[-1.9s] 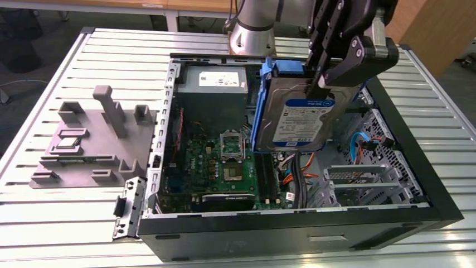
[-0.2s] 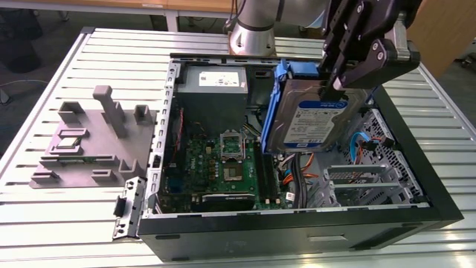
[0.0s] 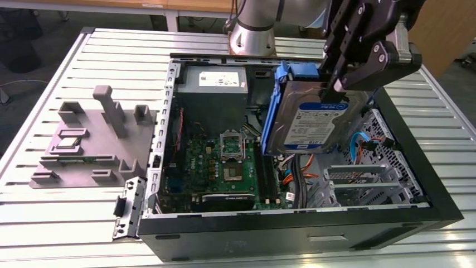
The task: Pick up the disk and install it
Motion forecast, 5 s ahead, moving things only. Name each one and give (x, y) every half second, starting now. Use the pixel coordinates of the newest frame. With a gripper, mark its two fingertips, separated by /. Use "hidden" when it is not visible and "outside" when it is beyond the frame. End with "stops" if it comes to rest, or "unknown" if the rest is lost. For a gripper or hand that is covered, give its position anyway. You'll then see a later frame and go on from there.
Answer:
hard disk in blue caddy: (318, 109) (321, 113) (324, 118) (326, 124) (331, 126) (336, 127) (340, 129) (352, 129) (364, 130) (377, 131) (384, 131)
gripper: (324, 82)/(330, 98) (326, 87)/(332, 104) (329, 93)/(335, 110) (332, 98)/(339, 116) (335, 102)/(341, 120) (339, 103)/(346, 121) (349, 103)/(356, 121) (361, 103)/(369, 121) (377, 103)/(386, 121) (394, 104)/(404, 121) (408, 104)/(419, 121)

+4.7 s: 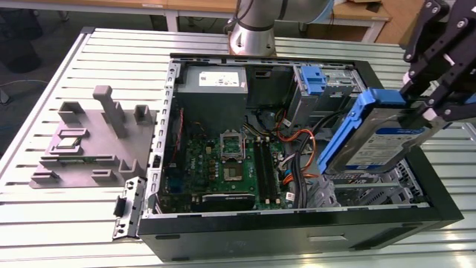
hard disk in blue caddy: (382, 131) (386, 131) (389, 132) (393, 132) (396, 133) (397, 133) (399, 134) (399, 135) (398, 137) (396, 139) (394, 140)
gripper: (400, 104)/(410, 121) (413, 104)/(424, 121) (414, 104)/(425, 121) (414, 104)/(424, 122) (415, 105)/(426, 122) (417, 105)/(428, 123) (417, 106)/(427, 123) (418, 107)/(428, 125) (417, 109)/(428, 126) (415, 112)/(425, 129) (413, 115)/(423, 132)

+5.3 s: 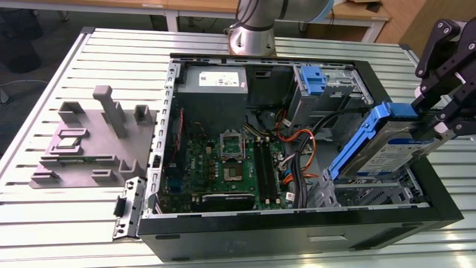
hard disk in blue caddy: (393, 141) (393, 141) (392, 142) (391, 144) (390, 145) (389, 147) (385, 151) (382, 154) (380, 158) (376, 162) (374, 164)
gripper: (412, 115)/(423, 132) (412, 116)/(421, 133) (411, 116)/(421, 133) (412, 116)/(422, 133) (410, 118)/(420, 135) (407, 122)/(416, 139) (403, 126)/(412, 143) (399, 131)/(407, 147) (395, 135)/(403, 151) (392, 139)/(400, 155) (388, 143)/(396, 159)

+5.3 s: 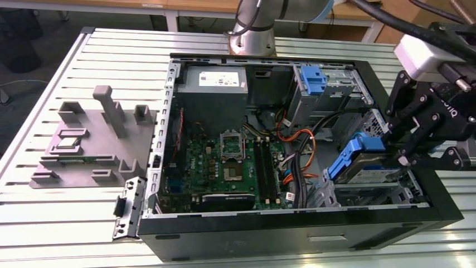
hard disk in blue caddy: (372, 165) (363, 176) (354, 186) stops
gripper: (386, 145)/(394, 161) (386, 146)/(393, 162) (385, 144)/(395, 164) (384, 142)/(396, 166) (381, 143)/(392, 168) (376, 145)/(387, 169) (374, 147)/(385, 171) (372, 146)/(383, 170) stops

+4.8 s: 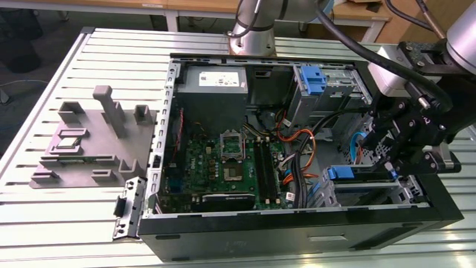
gripper: (372, 144)/(382, 167) (371, 143)/(381, 166) (369, 141)/(379, 164) (367, 138)/(377, 161) (366, 136)/(376, 158) (368, 134)/(378, 156) (371, 133)/(380, 155) (373, 133)/(383, 155) (374, 134)/(383, 156) stops

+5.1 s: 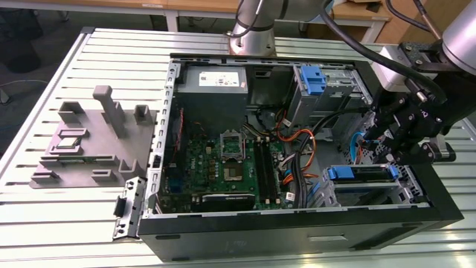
gripper: (374, 138)/(384, 159) (374, 138)/(384, 159) (375, 140)/(383, 158) (376, 145)/(380, 153) (377, 147)/(379, 151) (377, 147)/(379, 151) (376, 148)/(378, 151) (377, 149)/(379, 153) (378, 152)/(380, 156) (377, 156)/(379, 159) (374, 159)/(376, 162)

